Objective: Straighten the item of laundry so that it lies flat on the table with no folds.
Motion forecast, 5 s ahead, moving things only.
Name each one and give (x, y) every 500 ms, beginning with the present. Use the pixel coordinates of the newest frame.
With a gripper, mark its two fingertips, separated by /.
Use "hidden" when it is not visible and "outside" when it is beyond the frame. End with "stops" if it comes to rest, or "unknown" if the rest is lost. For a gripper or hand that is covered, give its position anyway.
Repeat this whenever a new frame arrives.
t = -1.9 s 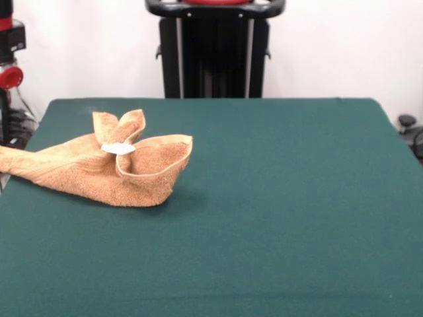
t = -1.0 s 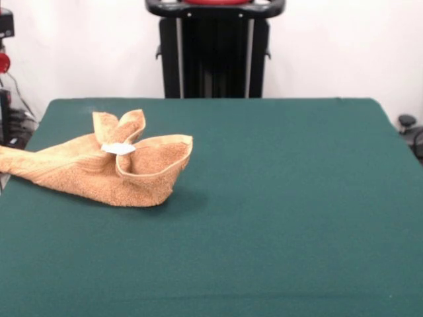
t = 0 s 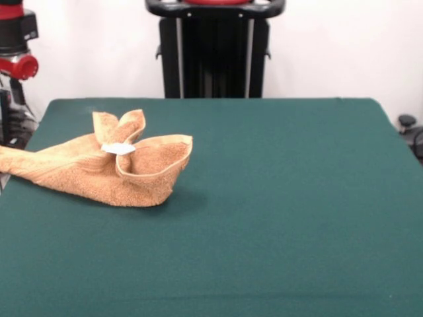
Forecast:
gripper: (23, 107)/(23, 107) (47, 112)/(47, 112) (68, 124)/(68, 124) (68, 125)/(68, 125) (67, 125)/(67, 125) (67, 126)/(67, 126) (67, 126)/(67, 126) (66, 126)/(66, 126) (39, 132)/(39, 132) (16, 138)/(7, 131) (17, 141)/(5, 132)

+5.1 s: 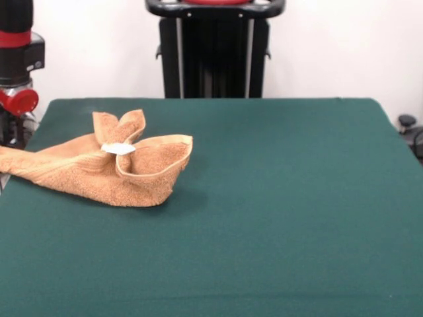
orange towel: (108, 166) (108, 166) (108, 166) (108, 166) (108, 166) (108, 166) (108, 165) (108, 161) (103, 153) (94, 146) (86, 143)
gripper: (18, 142)/(6, 133) (6, 140)/outside (12, 143)/(0, 132) (34, 152)/(21, 141) (59, 164)/(46, 153) (78, 170)/(65, 158) (94, 169)/(82, 157) (102, 159)/(90, 147) (100, 151)/(89, 139) (96, 142)/(87, 131) (94, 155)/(88, 145)

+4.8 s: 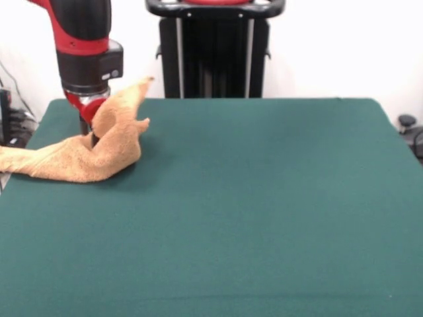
orange towel: (88, 144) (84, 143) (83, 142) (85, 141) (72, 130) (51, 114) (44, 108) (50, 113) (62, 123) (74, 127) (74, 117)
gripper: (95, 150)/(87, 139) (94, 155)/(88, 146) (92, 154)/(90, 149) (91, 152)/(91, 151) (71, 139)/(70, 139) (36, 107)/(36, 106) (27, 100)/(26, 100) (29, 105)/(28, 105) (49, 114)/(49, 114) (71, 120)/(71, 120) (66, 112)/(66, 111)

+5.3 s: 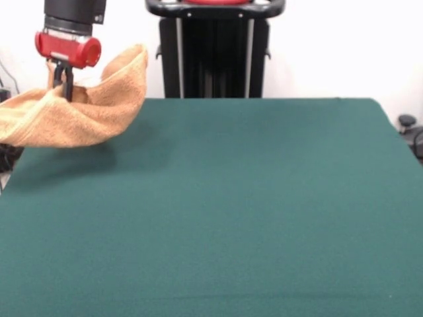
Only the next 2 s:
orange towel: (74, 110) (63, 101) (66, 87) (47, 84) (38, 91)
gripper: (64, 102)/(64, 102) (56, 92)/(56, 91) (63, 79)/(63, 79) (45, 75)/(45, 75) (28, 80)/(27, 79)

